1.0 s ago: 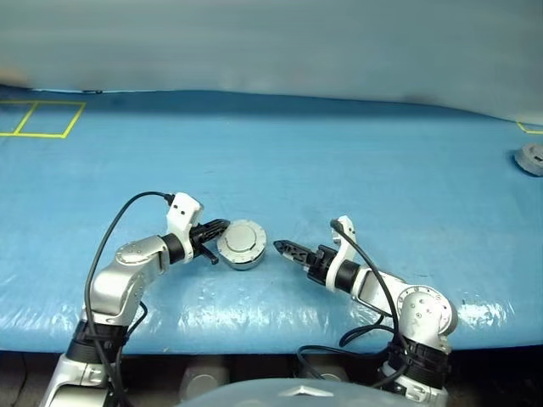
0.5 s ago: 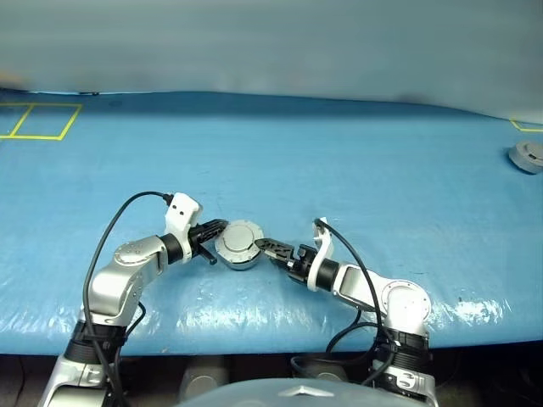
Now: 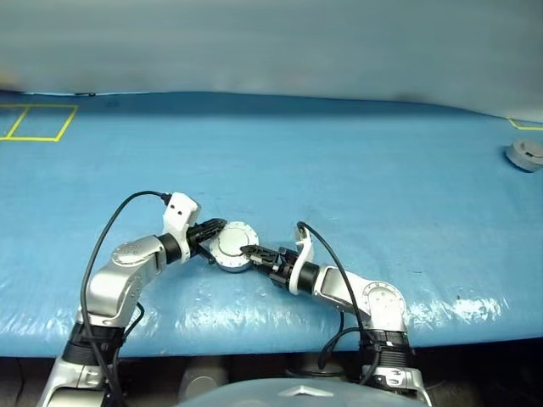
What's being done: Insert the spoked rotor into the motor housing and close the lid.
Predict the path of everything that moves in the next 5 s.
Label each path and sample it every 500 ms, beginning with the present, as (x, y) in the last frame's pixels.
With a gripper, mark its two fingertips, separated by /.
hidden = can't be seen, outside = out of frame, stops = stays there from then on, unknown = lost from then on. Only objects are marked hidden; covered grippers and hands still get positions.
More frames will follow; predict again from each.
round gray motor housing: (234, 246) (230, 245) (232, 235) (227, 204) (209, 210) (207, 224) (202, 216) (219, 167) (222, 163) (214, 169) (224, 167)
left gripper: (227, 221)/(223, 235) (223, 222)/(220, 235) (200, 207)/(182, 209) (195, 222)/(193, 231) (198, 217)/(199, 229) (202, 215)/(201, 229) (198, 207)/(198, 220) (219, 156)/(217, 168) (221, 159)/(218, 169) (193, 191)/(203, 200) (171, 217)/(207, 228)
right gripper: (240, 248)/(249, 259) (235, 254)/(242, 262) (238, 243)/(243, 253) (232, 217)/(237, 226) (216, 224)/(221, 232) (213, 238)/(220, 247) (238, 257)/(256, 247) (254, 251)/(283, 235) (257, 251)/(287, 234) (259, 253)/(289, 236) (269, 248)/(302, 232)

